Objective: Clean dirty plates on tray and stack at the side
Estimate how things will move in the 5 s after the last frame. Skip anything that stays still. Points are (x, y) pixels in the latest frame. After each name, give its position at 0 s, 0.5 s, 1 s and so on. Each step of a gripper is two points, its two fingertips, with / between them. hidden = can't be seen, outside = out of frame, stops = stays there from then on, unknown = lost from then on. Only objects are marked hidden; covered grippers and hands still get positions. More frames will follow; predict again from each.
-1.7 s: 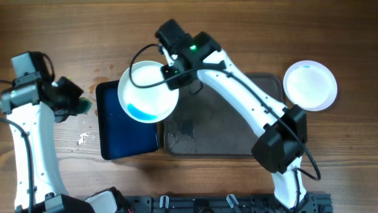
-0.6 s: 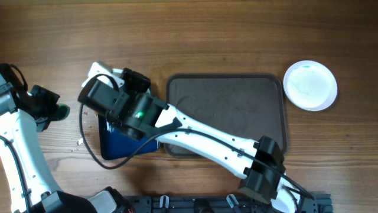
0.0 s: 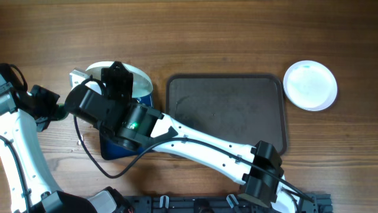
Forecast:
white plate: (118, 81) (119, 77) (128, 82) (184, 54) (294, 40) (304, 68) (310, 85) stops
green sponge: (60, 112) (60, 112) (61, 112) (76, 107) (105, 100) (107, 100) (108, 101) (121, 115) (130, 125) (129, 124) (128, 118)
robot's left gripper: (54, 107)/(54, 107) (54, 107)/(54, 107) (54, 108)/(54, 108) (71, 101)/(71, 101) (105, 94)/(105, 94) (105, 94)/(105, 94) (105, 94)/(105, 94) (115, 107)/(115, 107) (130, 117)/(132, 117) (119, 124)/(144, 114) (110, 97)/(143, 91)
robot's right gripper: (117, 63)/(117, 63) (117, 59)/(117, 59) (134, 76)/(134, 76) (213, 34)/(213, 34) (336, 63)/(336, 63) (336, 106)/(336, 107) (323, 89)/(326, 93) (279, 57)/(289, 60) (246, 67)/(256, 66) (246, 67)/(259, 64) (287, 66)/(313, 57)

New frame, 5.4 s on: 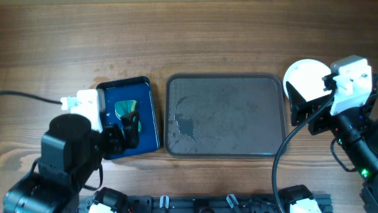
robot's left gripper: (100, 114)/(137, 113) (98, 117)/(135, 116) (98, 117)/(135, 116) (98, 117)/(135, 116) (98, 117)/(135, 116) (98, 119)/(135, 118) (52, 59)/(96, 55) (69, 98)/(105, 100) (80, 104)/(110, 106) (98, 114)/(123, 109) (100, 116)/(124, 110)
robot's right gripper: (288, 82)/(337, 65) (287, 87)/(335, 69) (286, 95)/(331, 78) stops

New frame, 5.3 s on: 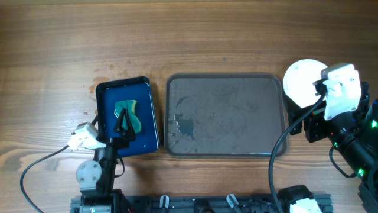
robot's left gripper: (100, 116)/(124, 110) (100, 116)/(124, 110) (100, 116)/(124, 110) (100, 116)/(124, 110) (100, 116)/(124, 110) (100, 116)/(124, 110) (100, 116)/(124, 110) (99, 116)/(123, 110) (99, 117)/(130, 116) stops
robot's right gripper: (285, 95)/(330, 78) (285, 95)/(330, 78) (286, 89)/(336, 71) (273, 112)/(311, 98) (273, 107)/(303, 100) (267, 110)/(296, 107) (264, 112)/(294, 107) stops

